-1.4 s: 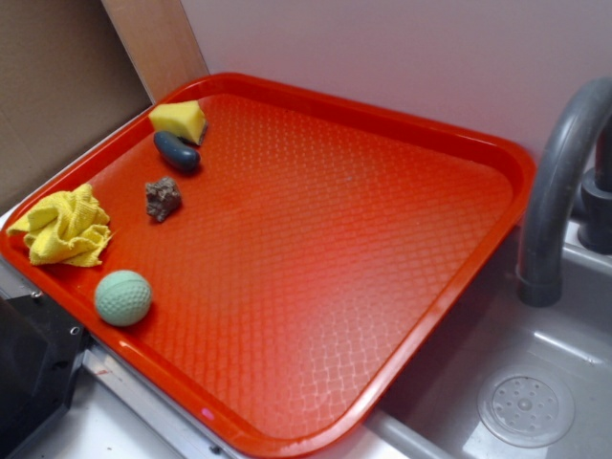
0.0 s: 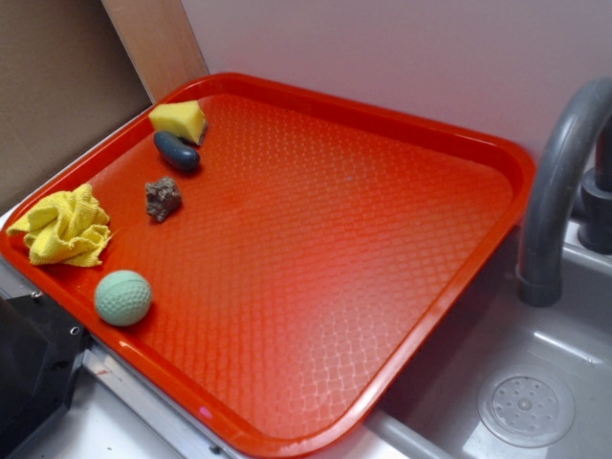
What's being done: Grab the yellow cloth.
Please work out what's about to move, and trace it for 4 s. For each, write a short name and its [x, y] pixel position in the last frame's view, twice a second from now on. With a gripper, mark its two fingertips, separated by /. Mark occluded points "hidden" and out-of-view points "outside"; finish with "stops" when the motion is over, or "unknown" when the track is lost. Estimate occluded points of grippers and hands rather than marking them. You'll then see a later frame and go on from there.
robot's right gripper: outside outside [18, 90]/[39, 113] [67, 185]/[73, 222] [45, 185]/[53, 222] [32, 181]/[41, 218] [48, 226]/[61, 257] [47, 232]/[53, 249] [54, 198]/[59, 208]

